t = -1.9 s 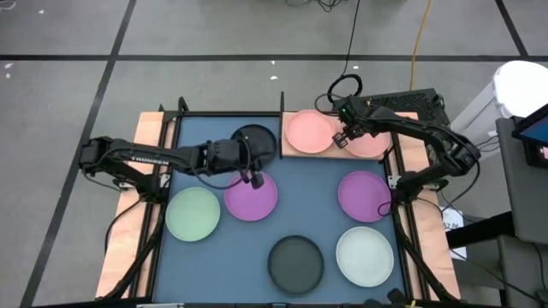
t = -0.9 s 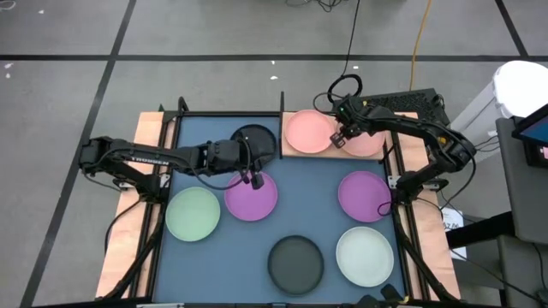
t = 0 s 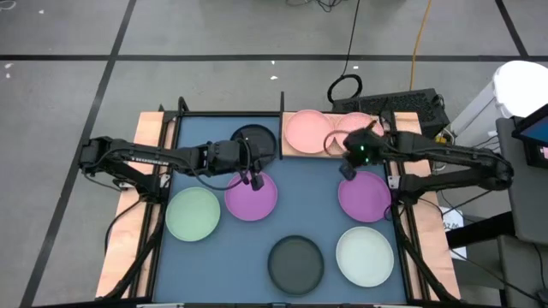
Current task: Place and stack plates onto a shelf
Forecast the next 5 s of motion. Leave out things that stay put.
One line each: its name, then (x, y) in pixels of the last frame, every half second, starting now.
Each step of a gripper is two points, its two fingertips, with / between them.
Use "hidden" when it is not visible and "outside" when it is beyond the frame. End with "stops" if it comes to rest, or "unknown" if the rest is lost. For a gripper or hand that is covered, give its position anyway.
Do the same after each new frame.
robot's left gripper: (275, 154)/(276, 158) (272, 162)/(273, 166) (271, 174)/(271, 178) stops
robot's right gripper: (342, 155)/(342, 155) (335, 180)/(335, 180) (336, 195)/(336, 195) (337, 201)/(337, 201) (340, 214)/(341, 212) (349, 232)/(349, 229) (356, 243)/(356, 240) (372, 276)/(372, 273) (380, 291)/(380, 290) (377, 296)/(375, 289) (375, 291)/(373, 286)

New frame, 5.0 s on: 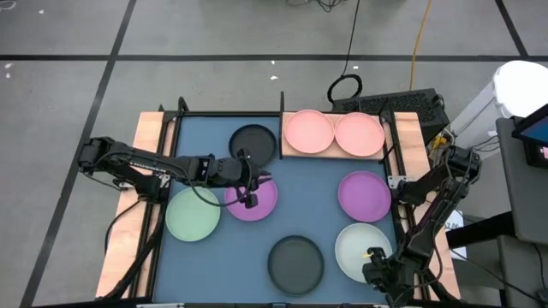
white plate: (364, 252) (364, 252) (364, 252) (365, 252) (369, 253) (370, 248) (371, 242) (368, 240) (363, 242) (356, 257) (363, 261)
robot's right gripper: (375, 292)/(373, 287) (376, 284)/(375, 279) (374, 284)/(373, 281) (374, 284)/(374, 284) (379, 282)/(379, 282) (383, 273)/(383, 273) (383, 264)/(383, 264) (381, 254)/(381, 254) (379, 246)/(379, 246) (362, 269)/(362, 269) (363, 287)/(361, 281)

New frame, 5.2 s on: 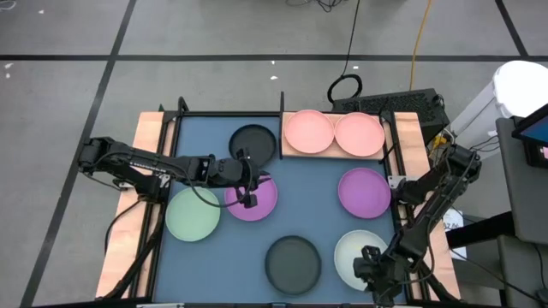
white plate: (363, 260) (363, 260) (362, 260) (359, 248) (356, 227) (347, 211) (337, 195) (335, 177) (333, 161) (334, 143) (335, 126)
robot's right gripper: (367, 292)/(365, 285) (370, 296)/(368, 291) (367, 295)/(365, 288) (368, 282)/(368, 282) (366, 251)/(366, 251) (360, 238)/(360, 238) (350, 220)/(350, 220) (346, 203)/(346, 203) (343, 187)/(343, 187) (339, 168)/(339, 168) (339, 150)/(339, 150)

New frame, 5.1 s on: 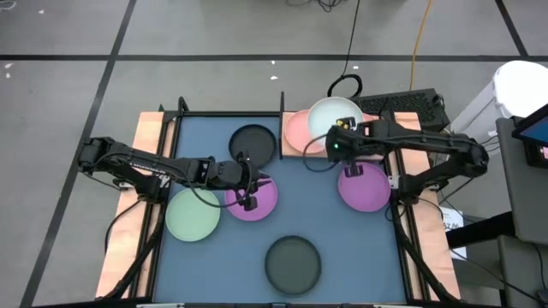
white plate: (336, 122) (345, 121) (355, 126) (357, 129) (358, 131) stops
robot's left gripper: (270, 177)/(271, 181) (270, 178)/(271, 182) (270, 178)/(271, 182) (270, 178)/(271, 182) (270, 178)/(271, 182) (270, 178)/(271, 182) (270, 176)/(271, 180) (267, 180)/(268, 184) (245, 211)/(247, 214) (220, 234)/(221, 237) (201, 242)/(202, 246)
robot's right gripper: (339, 148)/(339, 148) (345, 142)/(345, 142) (352, 146)/(352, 146) (356, 152)/(356, 152) (356, 152)/(356, 152) (356, 152)/(356, 151) (356, 150)/(357, 147) (338, 166)/(340, 159) (340, 176)/(340, 169) stops

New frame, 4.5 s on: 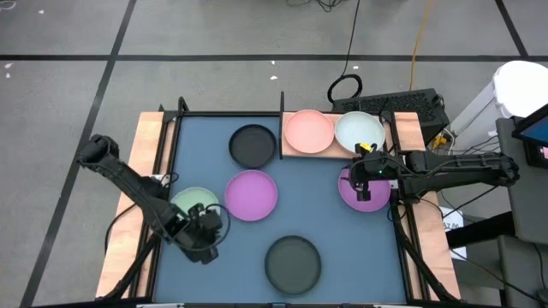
light green plate: (193, 214) (193, 214) (193, 214) (193, 214) (193, 215) (198, 215) (216, 203) (237, 188) (259, 176) (285, 167) (308, 153)
robot's left gripper: (220, 234)/(221, 237) (201, 242)/(202, 246) (193, 240)/(195, 248) (196, 235)/(198, 245) (198, 240)/(199, 242) (202, 239)/(202, 240) (214, 241)/(214, 241) (227, 225)/(226, 225) (256, 198)/(256, 198) (271, 186)/(271, 187) (293, 179)/(292, 180)

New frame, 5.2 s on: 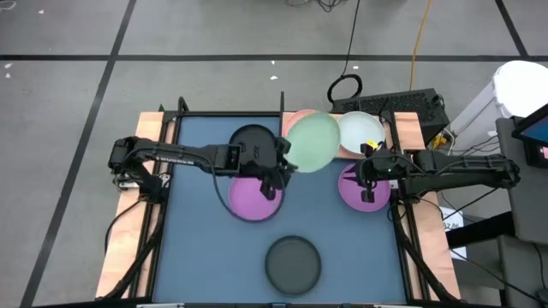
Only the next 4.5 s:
light green plate: (313, 142) (327, 119) (333, 107) (331, 104) (323, 112) (318, 120) (314, 130) stops
robot's left gripper: (297, 168)/(297, 168) (316, 147)/(316, 148) (326, 135)/(326, 135) (330, 128)/(330, 129) (318, 135)/(318, 135) (310, 144)/(310, 145) (304, 150)/(303, 151) stops

